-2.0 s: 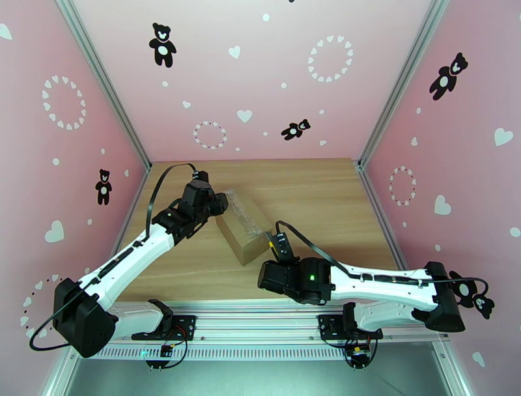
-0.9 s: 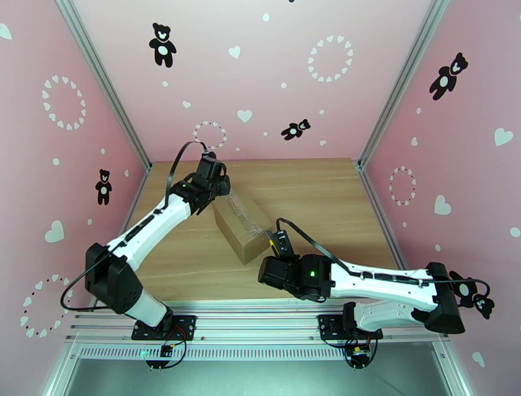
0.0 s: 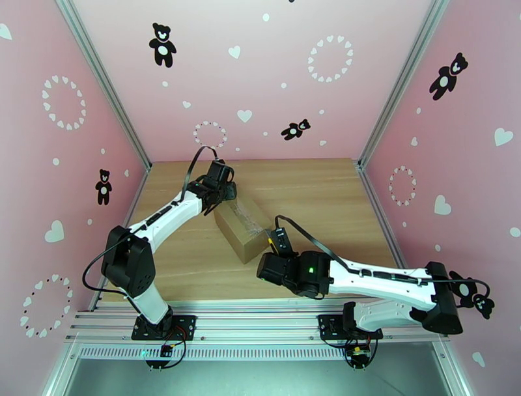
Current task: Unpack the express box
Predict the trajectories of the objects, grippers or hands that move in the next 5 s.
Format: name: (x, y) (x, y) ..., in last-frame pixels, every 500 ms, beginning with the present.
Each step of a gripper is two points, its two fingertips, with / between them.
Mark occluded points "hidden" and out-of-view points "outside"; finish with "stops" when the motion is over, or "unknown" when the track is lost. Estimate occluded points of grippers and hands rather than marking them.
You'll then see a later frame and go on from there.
yellow and black utility knife: (272, 244) (271, 242) (271, 241) (271, 239) (270, 237) (270, 234) (269, 232) (268, 231) (266, 230) stops
left gripper: (234, 194)/(228, 196) (234, 194)/(228, 196) (233, 194)/(228, 196) (233, 194)/(227, 196) (232, 194)/(226, 196) (231, 194)/(226, 196) (230, 194)/(225, 196) (230, 193)/(225, 196) (228, 186)/(222, 189) (229, 205)/(224, 209) (230, 225)/(227, 230)
right gripper: (269, 245)/(275, 244) (269, 244)/(275, 243) (269, 244)/(275, 242) (269, 243)/(275, 241) (269, 242)/(275, 239) (269, 239)/(275, 237) (268, 237)/(274, 235) (267, 236)/(273, 234) (265, 235)/(271, 232) stops

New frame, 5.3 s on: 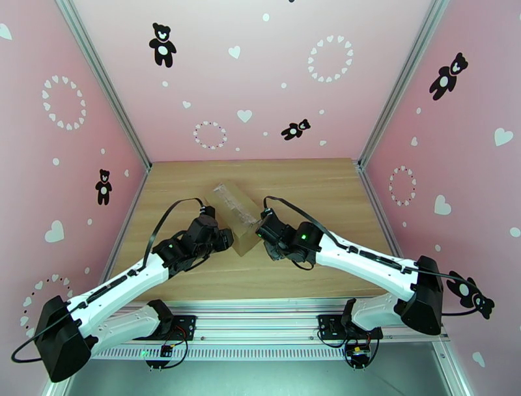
right gripper: (263, 233)/(269, 231) (261, 233)/(267, 230) (260, 232)/(265, 230) (259, 233)/(265, 230) (258, 233)/(264, 231) (257, 234)/(263, 231) (256, 234)/(261, 231) (253, 235)/(259, 233) (251, 236)/(257, 234) stops

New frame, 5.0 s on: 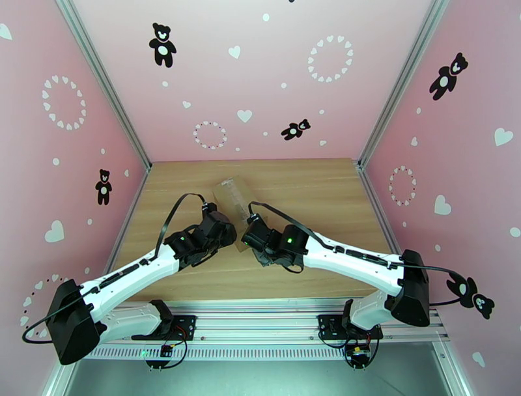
yellow and black utility knife: hidden hidden hidden hidden hidden hidden (253, 237) (263, 240) (271, 224) (260, 212) (253, 203)
left gripper: (236, 232)/(232, 238) (237, 232)/(233, 237) (236, 229)/(231, 234) (234, 212)/(230, 218) (241, 201)/(237, 206) (244, 198)/(239, 203) (244, 197)/(239, 202) (245, 195)/(240, 200) (238, 172)/(242, 182) (243, 181)/(248, 192) (246, 186)/(251, 197)
right gripper: (249, 237)/(255, 235) (246, 240)/(251, 237) (244, 241)/(250, 239) (244, 241)/(250, 239) (244, 241)/(250, 239) (247, 242)/(252, 239) (254, 244)/(260, 241) (263, 245)/(269, 243) (271, 230)/(277, 227) (261, 220)/(267, 216) (255, 214)/(261, 208)

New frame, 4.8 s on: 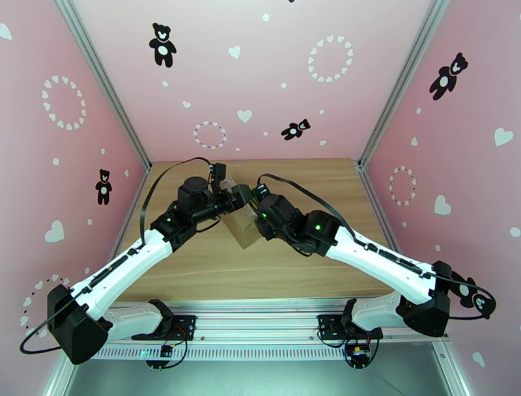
yellow and black utility knife: (253, 205) (254, 201) (254, 198) (253, 184) (251, 170) (238, 155) (217, 140) (201, 127) (211, 127) (218, 125) (221, 125)
left gripper: (246, 186)/(252, 198) (245, 185)/(250, 196) (245, 185)/(249, 193) (241, 169)/(245, 177) (237, 153)/(242, 161) (222, 138)/(225, 146) (199, 124)/(200, 131) (183, 113)/(182, 119) (194, 113)/(193, 120) (203, 112)/(201, 119) (207, 111)/(205, 119)
right gripper: (256, 214)/(261, 209) (254, 213)/(262, 206) (252, 213)/(262, 203) (259, 206)/(266, 197) (267, 199)/(270, 191) (264, 182)/(266, 174) (254, 159)/(256, 150) (245, 140)/(246, 129) (234, 138)/(236, 121) (232, 135)/(234, 119) (229, 134)/(231, 119)

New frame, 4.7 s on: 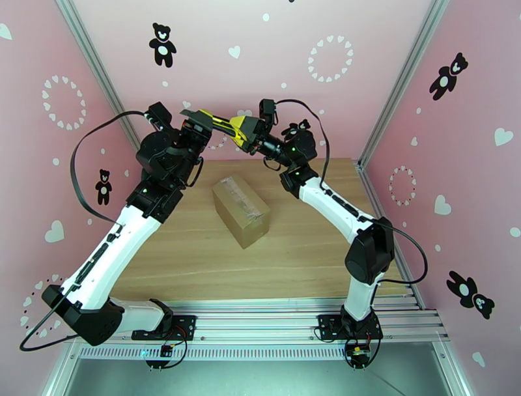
yellow and black utility knife: (218, 125) (222, 125) (224, 125) (223, 125) (222, 125) (220, 126) (222, 130) (226, 135) (243, 150) (246, 165) (241, 170)
left gripper: (203, 111)/(201, 118) (209, 111)/(208, 119) (211, 112)/(208, 121) (211, 112)/(209, 121) (211, 111)/(210, 121) (210, 115)/(212, 125) (210, 137)/(215, 146) (211, 169)/(216, 178) (211, 184)/(215, 191) (213, 188)/(216, 195) (218, 189)/(220, 195)
right gripper: (230, 135)/(232, 119) (229, 133)/(230, 120) (229, 132)/(230, 119) (228, 131)/(230, 120) (228, 129)/(230, 120) (226, 129)/(228, 121) (229, 133)/(230, 125) (234, 137)/(235, 130) (244, 152)/(244, 145) (243, 168)/(243, 161) (239, 173)/(238, 167)

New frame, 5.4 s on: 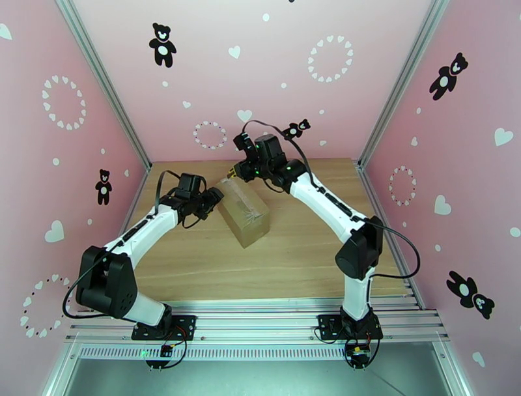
left gripper: (220, 191)/(221, 198) (221, 186)/(215, 201) (223, 183)/(211, 204) (225, 185)/(212, 206) (225, 185)/(212, 206) (225, 185)/(212, 206) (224, 183)/(212, 204) (223, 180)/(213, 197) (223, 176)/(214, 191) (224, 175)/(217, 188) (227, 173)/(219, 185)

